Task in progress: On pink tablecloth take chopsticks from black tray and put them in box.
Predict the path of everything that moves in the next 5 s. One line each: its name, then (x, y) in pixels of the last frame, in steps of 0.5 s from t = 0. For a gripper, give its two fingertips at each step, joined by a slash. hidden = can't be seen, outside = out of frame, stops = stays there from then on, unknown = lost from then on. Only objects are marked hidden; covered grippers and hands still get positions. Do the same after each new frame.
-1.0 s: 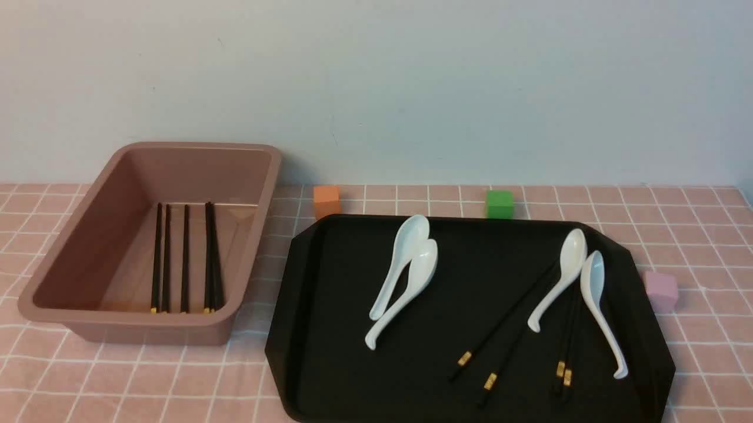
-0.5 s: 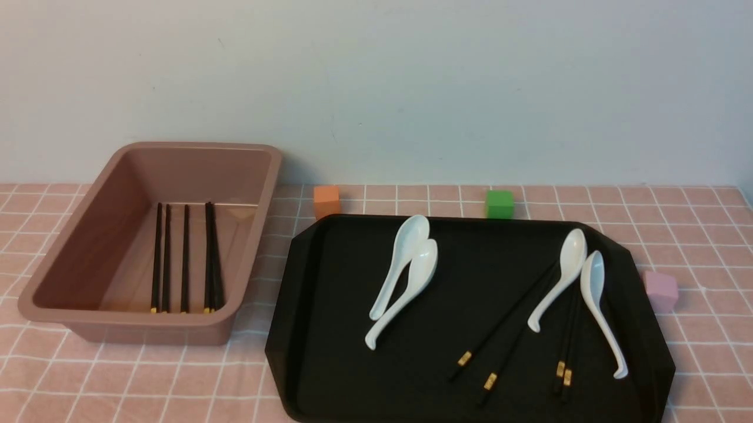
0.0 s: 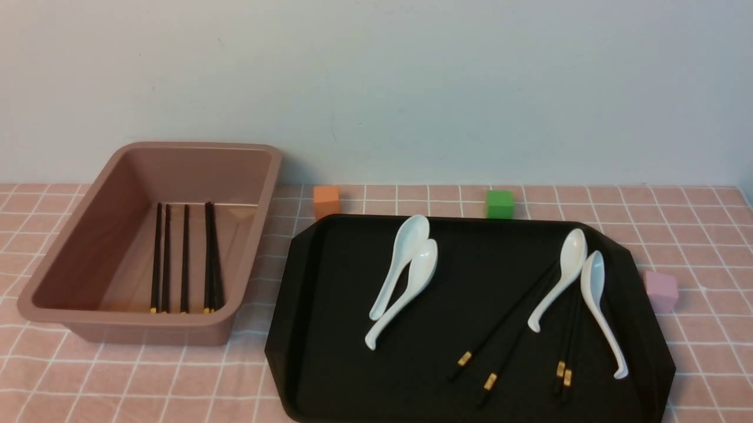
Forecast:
black chopstick with gold band: (568, 322) (568, 322) (568, 322) (569, 322) (569, 321) (570, 320) (561, 292) (546, 246) (289, 194) (166, 202) (174, 243)
black chopstick with gold band: (574, 328) (574, 328) (574, 328) (574, 328) (575, 327) (576, 327) (567, 299) (550, 252) (296, 202) (175, 206) (190, 241)
black chopstick with gold band: (502, 321) (502, 321) (502, 321) (502, 321) (499, 321) (497, 322) (492, 324) (484, 326) stops
white soup spoon: (561, 275) (561, 275) (561, 275) (558, 274) (551, 271) (543, 269) (531, 268) (515, 268) (520, 268) (517, 268) (513, 269)
white soup spoon: (600, 309) (600, 309) (600, 309) (600, 309) (599, 309) (598, 309) (590, 310) (577, 311) (579, 311) stops
robot's right gripper: outside outside (697, 369)/(699, 369) (577, 360)/(586, 360) (544, 354)/(592, 363) (554, 361)/(587, 365) (559, 367)/(573, 368) (579, 315)/(594, 317) (264, 210)/(279, 206) (191, 253)/(206, 248) (197, 213)/(247, 194)

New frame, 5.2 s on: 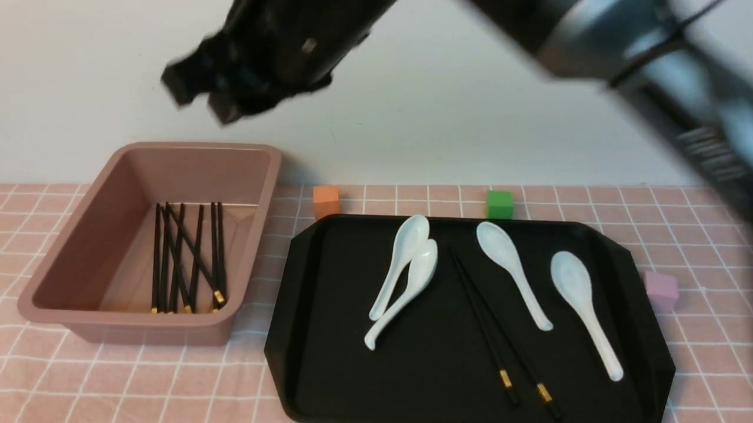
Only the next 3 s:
white soup spoon: (512, 269) (529, 269) (525, 267) (530, 268) (521, 267) stops
white soup spoon: (584, 309) (590, 309) (581, 310) (586, 309) (599, 310) stops
robot's right gripper: (213, 115)/(248, 103) (479, 220)/(479, 220) (578, 245)/(578, 245) outside outside stops

